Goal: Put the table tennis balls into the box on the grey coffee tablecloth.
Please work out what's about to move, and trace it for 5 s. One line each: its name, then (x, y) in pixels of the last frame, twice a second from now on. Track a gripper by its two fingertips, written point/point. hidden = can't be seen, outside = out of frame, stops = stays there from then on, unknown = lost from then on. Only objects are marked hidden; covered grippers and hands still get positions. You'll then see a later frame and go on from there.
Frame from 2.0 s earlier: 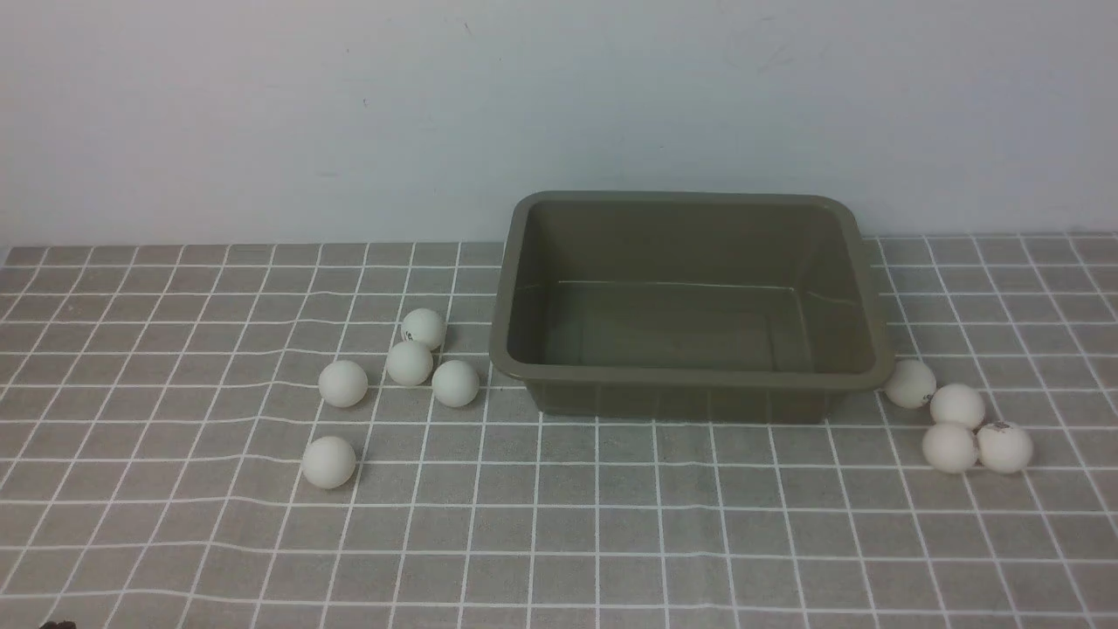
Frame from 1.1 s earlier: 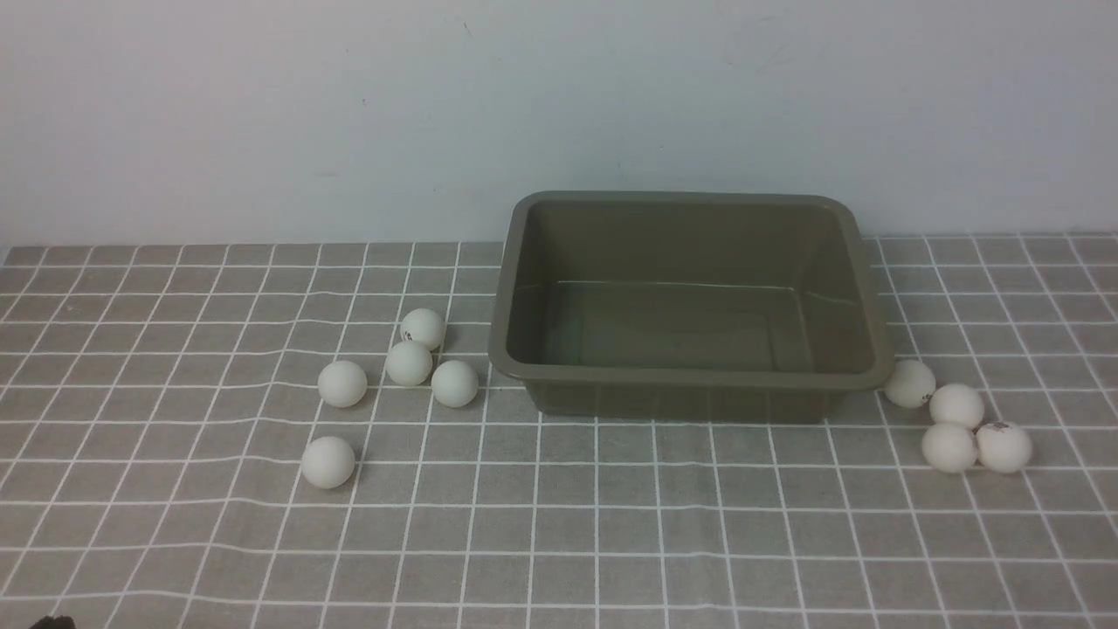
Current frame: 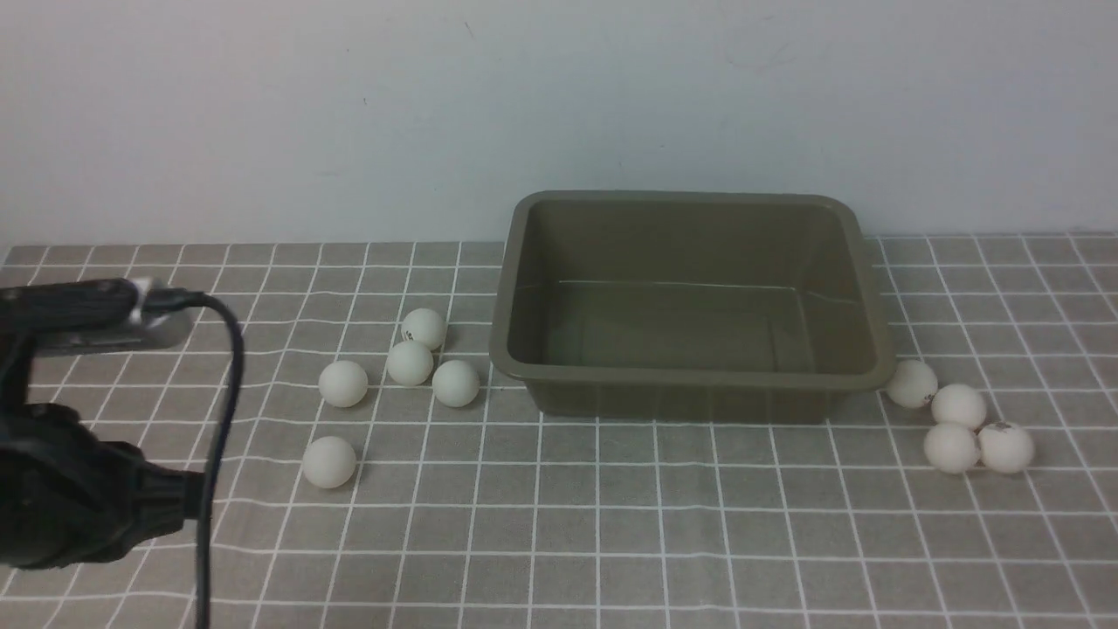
white table tennis ball: (328, 461) (328, 461) (325, 463) (430, 325) (492, 308) (544, 322) (575, 318) (574, 321) (572, 339) stops
white table tennis ball: (342, 383) (342, 383) (342, 383) (342, 383) (342, 383) (342, 383) (342, 383) (342, 383) (342, 383) (346, 349) (401, 229)
white table tennis ball: (1004, 447) (1004, 447) (1004, 447) (1004, 447) (1005, 447) (1006, 447) (1022, 451) (981, 369) (778, 286) (680, 323) (631, 288)
white table tennis ball: (950, 447) (950, 447) (950, 447) (950, 447) (950, 447) (950, 447) (931, 451) (889, 466) (857, 485) (830, 505) (815, 522)
robot's left gripper: (164, 509)/(164, 509) (266, 456)/(281, 457) (314, 461)/(376, 466) (396, 327)/(436, 334) (563, 280)/(602, 292) (544, 293)/(601, 309) (363, 139)/(363, 139) (255, 261)/(255, 261) (312, 355)/(348, 359) (325, 386)/(361, 391) (436, 207)/(474, 215)
robot's right gripper: outside outside outside outside outside (1007, 420)/(1080, 441) (992, 448)/(1041, 464) (978, 323)/(1029, 336) (770, 256)/(831, 262) (933, 74)/(981, 72) (940, 427)/(964, 426)

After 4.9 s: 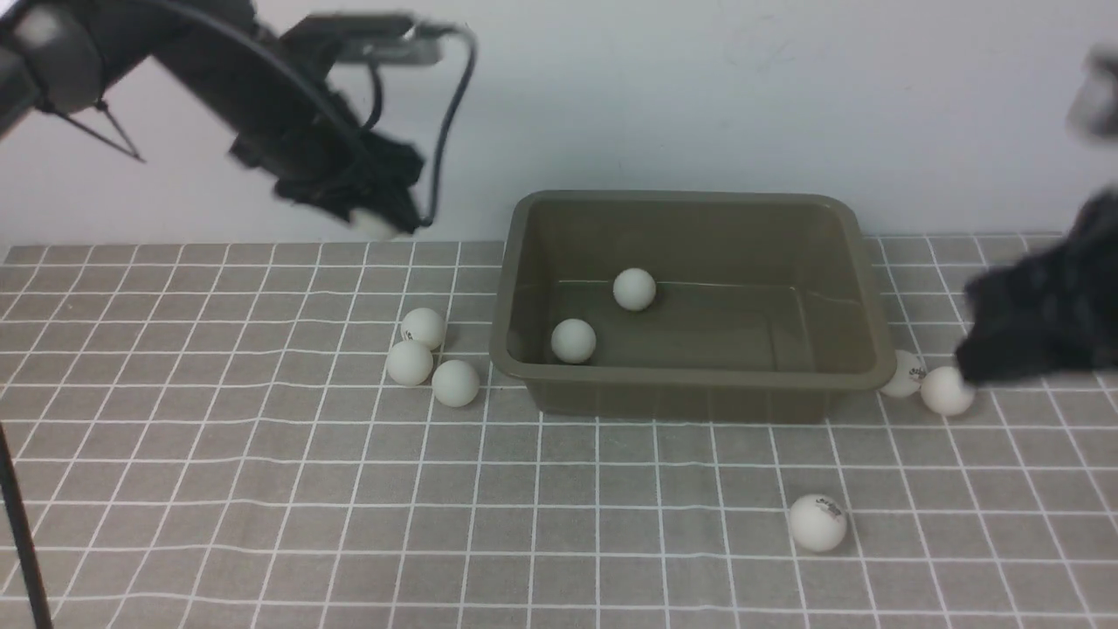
white table tennis ball: (573, 341) (572, 366) (597, 377) (635, 379) (656, 377) (667, 376) (663, 376) (659, 377) stops
white table tennis ball: (372, 213) (516, 292) (573, 331) (573, 340) (572, 335) (571, 331) (587, 336) (613, 345) (636, 346) (653, 342) (664, 340)
white table tennis ball: (423, 330) (423, 330) (423, 330) (422, 330) (417, 327) (425, 200) (477, 133) (545, 228) (594, 281) (623, 286) (653, 288)
white table tennis ball: (409, 362) (409, 362) (409, 362) (409, 362) (409, 362) (409, 362) (409, 362) (409, 362) (409, 362) (409, 362) (396, 327)
white table tennis ball: (454, 383) (454, 383) (454, 383) (454, 383) (454, 383) (454, 383) (454, 383) (454, 383) (455, 383) (458, 385) (472, 397)
white table tennis ball: (634, 288) (617, 286) (626, 286) (652, 286) (671, 285) (681, 287) (686, 289) (698, 290) (709, 290) stops
white table tennis ball: (816, 521) (811, 528) (822, 404) (825, 242) (759, 283) (719, 308) (716, 313) (711, 318) (706, 320) (701, 318) (694, 315)
white table tennis ball: (947, 390) hidden hidden (947, 390) (947, 390) (947, 390) (964, 379) (994, 361) hidden hidden (733, 336)
robot's left gripper: (381, 219)/(419, 224) (545, 299)/(600, 324) (426, 158)/(428, 158) (384, 292)/(389, 293) (394, 318)/(449, 325) (393, 187)/(430, 193) (540, 182)/(578, 194) (491, 152)/(515, 158) (330, 240)/(330, 240) (371, 329)/(427, 345) (388, 360)/(424, 369)
robot's right gripper: (969, 363)/(988, 363) (801, 512)/(869, 501) (808, 520)/(856, 510) (808, 232)/(857, 229) (789, 232)/(869, 221) (1032, 186)/(1075, 184) (1015, 328)/(1068, 339) (934, 404)/(983, 412) (896, 241)/(941, 250) (792, 217)/(863, 211) (917, 155)/(986, 143)

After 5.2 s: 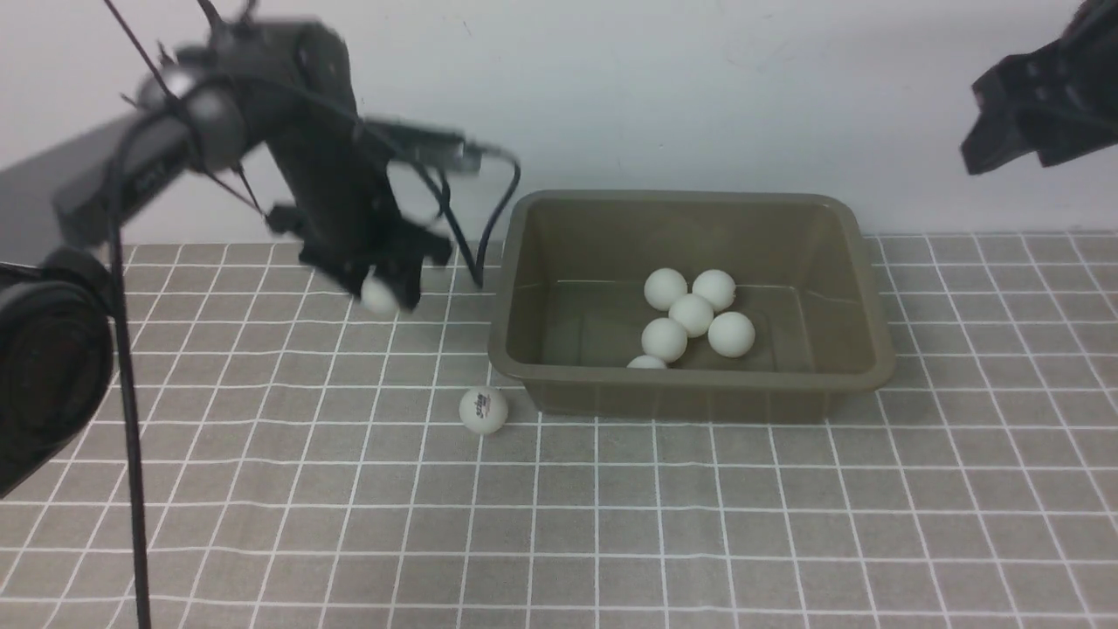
white table tennis ball: (646, 376) (630, 376) (620, 376) (616, 376) (616, 379) (615, 380) (613, 377) (575, 374) (548, 372) (536, 372) (524, 372)
white table tennis ball: (664, 341) (664, 342) (665, 347) (674, 353) (680, 360) (680, 363) (678, 363) (634, 358) (597, 348) (577, 347) (557, 346)
white table tennis ball: (666, 288) (652, 288) (644, 288) (643, 288) (642, 286) (642, 286) (643, 288) (613, 290) stops
white table tennis ball: (383, 292) (538, 293) (570, 326) (571, 337) (571, 339) (571, 341) (571, 341) (487, 334) (496, 332) stops
white table tennis ball: (484, 409) (500, 441) (506, 470) (500, 479) (485, 455) (519, 378) (589, 276) (559, 276) (562, 283) stops
white table tennis ball: (713, 290) (720, 290) (714, 290) (711, 290) (712, 286) (716, 286) (721, 290) (683, 287) (655, 290) stops
white table tennis ball: (690, 314) (690, 314) (690, 314) (690, 314) (690, 321) (689, 327) (688, 330) (652, 327) (631, 320) (622, 320) (613, 320)
white table tennis ball: (730, 334) (732, 335) (732, 335) (732, 335) (732, 340) (732, 344) (732, 348) (693, 342) (673, 335) (661, 336) (650, 337)
white table tennis ball: hidden hidden hidden hidden hidden hidden hidden (835, 278) (835, 278) (756, 264) (678, 250)
olive plastic box: (690, 304) (690, 304) (690, 304) (690, 304) (690, 304) (690, 304) (690, 304) (599, 306) stops
robot's left gripper: (375, 293)/(414, 302) (565, 239)/(608, 253) (540, 226)/(546, 228) (488, 413)/(501, 419) (477, 483)/(515, 504) (501, 312)/(543, 330) (584, 275)/(620, 288) (471, 283)/(524, 306) (481, 135)/(484, 136) (362, 112)/(362, 112) (276, 238)/(276, 238)
robot's right gripper: (977, 161)/(1039, 156) (1010, 138)/(1044, 137) (1021, 125)/(1057, 123) (1012, 123)/(1047, 121) (1006, 121)/(1040, 120) (1046, 128)/(1083, 126) (1026, 199)/(1066, 200) (953, 193)/(997, 200) (833, 236)/(890, 238) (823, 255)/(860, 258) (655, 247)/(694, 241)

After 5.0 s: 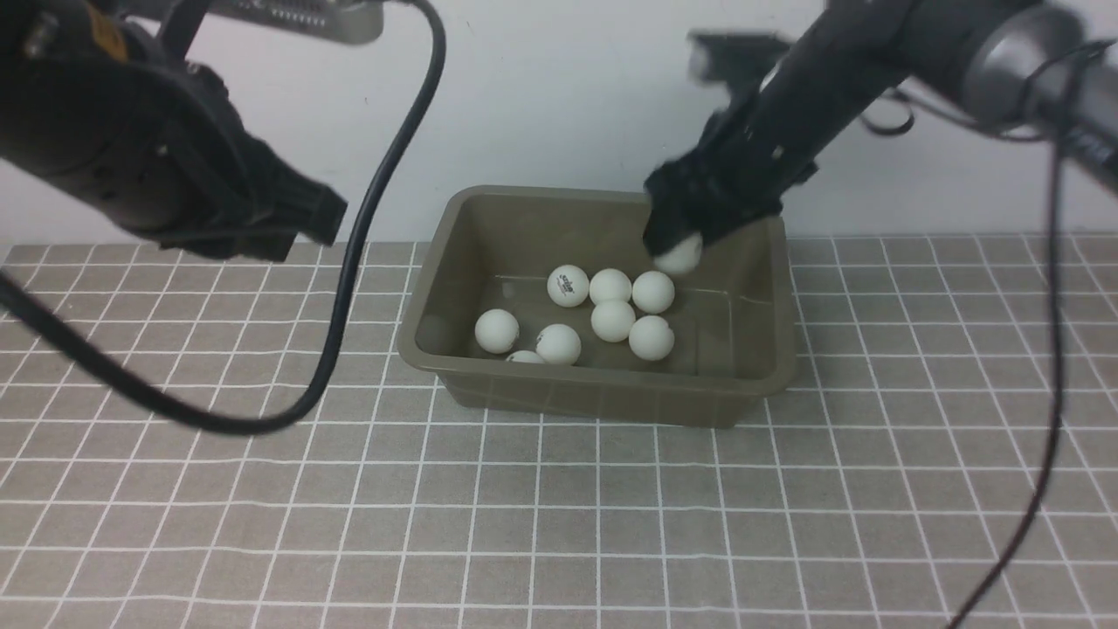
white table tennis ball: (524, 372) (552, 374) (565, 374) (575, 374) stops
white table tennis ball: (557, 346) (580, 344) (598, 347) (615, 351) (624, 355) stops
white table tennis ball: (610, 290) (623, 289) (636, 290) (650, 292) stops
white table tennis ball: (496, 330) (524, 333) stops
white table tennis ball: (568, 285) (581, 285) (594, 286) (606, 288) stops
white table tennis ball: (652, 292) (668, 292) (680, 293) (692, 294) stops
white table tennis ball: (613, 320) (607, 317) (615, 318) (627, 320) (637, 323) stops
white table tennis ball: (650, 337) (648, 331) (656, 333) (666, 337) (675, 342) stops
white table tennis ball: (678, 250) (681, 365) (667, 384) (648, 379) (663, 381) (683, 383) stops
olive plastic box: (599, 306) (630, 306) stops
robot's left gripper: (276, 238)/(276, 238) (255, 237)/(255, 237) (220, 200)/(220, 200) (165, 111)/(165, 111) (188, 241)/(188, 241) (67, 436)/(67, 436) (68, 478)/(68, 478) outside stops
robot's right gripper: (655, 247)/(694, 241) (717, 296)/(775, 278) outside outside outside outside outside stops

